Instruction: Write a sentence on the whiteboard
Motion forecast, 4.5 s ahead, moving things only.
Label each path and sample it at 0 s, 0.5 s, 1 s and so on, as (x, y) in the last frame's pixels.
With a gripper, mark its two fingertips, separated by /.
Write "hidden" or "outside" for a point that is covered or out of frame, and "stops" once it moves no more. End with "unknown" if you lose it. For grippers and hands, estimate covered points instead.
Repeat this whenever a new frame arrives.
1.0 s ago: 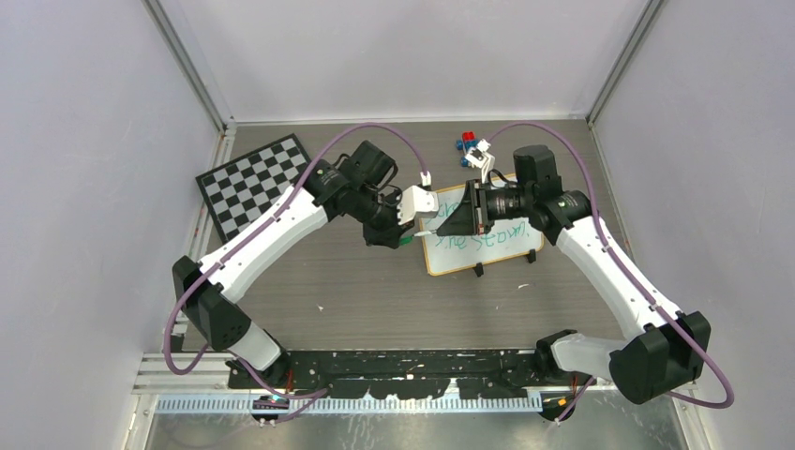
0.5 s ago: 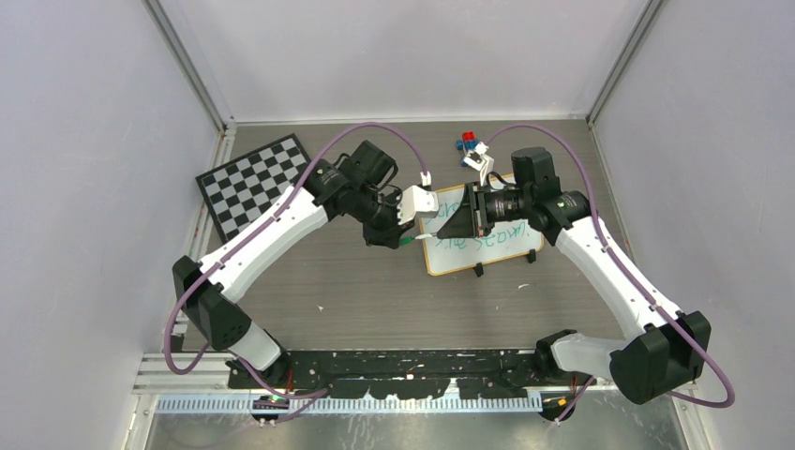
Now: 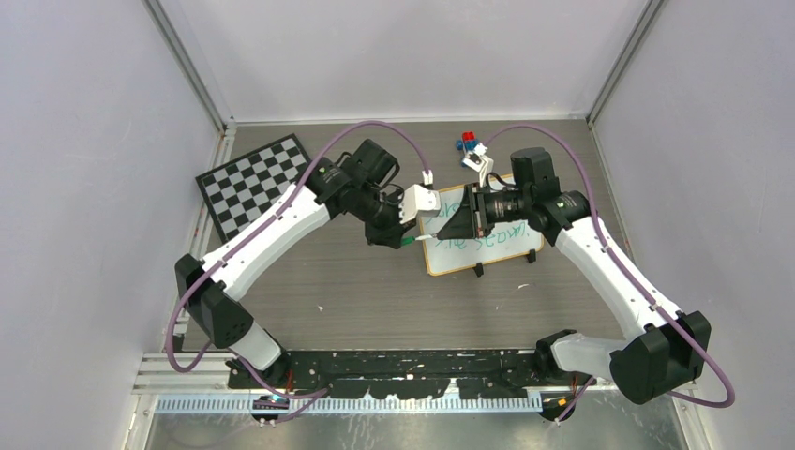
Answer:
white marker pen: (436, 235) (440, 236) (447, 237) (450, 237) (442, 230) (412, 213) (374, 213) (352, 229) (349, 238) (348, 240)
green marker cap: (407, 241) (416, 241) (425, 242) (430, 242) (423, 241) (394, 228) (359, 229) (338, 244) (335, 253) (333, 255)
robot's left gripper: (400, 242)/(401, 246) (410, 242)/(410, 246) (411, 245)/(411, 249) (409, 248)/(410, 253) (416, 243)/(417, 247) (398, 246)/(399, 250) (338, 231)/(341, 233) (331, 250)/(333, 252) (327, 252)/(337, 261) (308, 185)/(334, 199)
robot's right gripper: (439, 236)/(440, 235) (437, 237)/(438, 237) (433, 242)/(434, 242) (430, 246)/(431, 245) (439, 237)/(443, 236) (459, 190)/(471, 186) (496, 185)/(512, 183) (510, 211)/(530, 211) (513, 222)/(535, 222) (536, 187)/(563, 189)

